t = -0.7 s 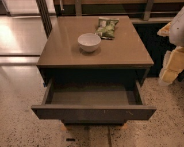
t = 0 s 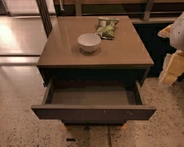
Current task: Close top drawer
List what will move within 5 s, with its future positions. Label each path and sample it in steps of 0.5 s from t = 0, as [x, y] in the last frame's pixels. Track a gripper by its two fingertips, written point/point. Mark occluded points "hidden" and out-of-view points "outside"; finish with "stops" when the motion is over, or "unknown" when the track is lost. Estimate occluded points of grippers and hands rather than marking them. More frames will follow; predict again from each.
gray top drawer: [94, 99] [94, 99] [94, 99] [94, 99] [94, 99] [94, 99] [94, 98] [94, 95] [94, 89] [94, 84] [94, 81]
robot gripper with yellow fingers: [158, 35]/[160, 86] [150, 64]/[149, 110] [144, 81]/[141, 113] [140, 91]/[138, 104] [139, 98]/[138, 102] [137, 106]/[137, 108] [134, 113]/[134, 115] [131, 114]/[131, 115] [128, 109]/[128, 111] [125, 105]/[125, 107] [125, 98]/[125, 100]

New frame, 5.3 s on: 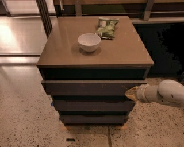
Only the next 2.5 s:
robot gripper with yellow fingers: [125, 93]/[125, 94] [126, 92]/[126, 93] [126, 90]/[126, 92] [130, 90]/[127, 95] [131, 88]/[125, 105] [132, 88]/[125, 111]

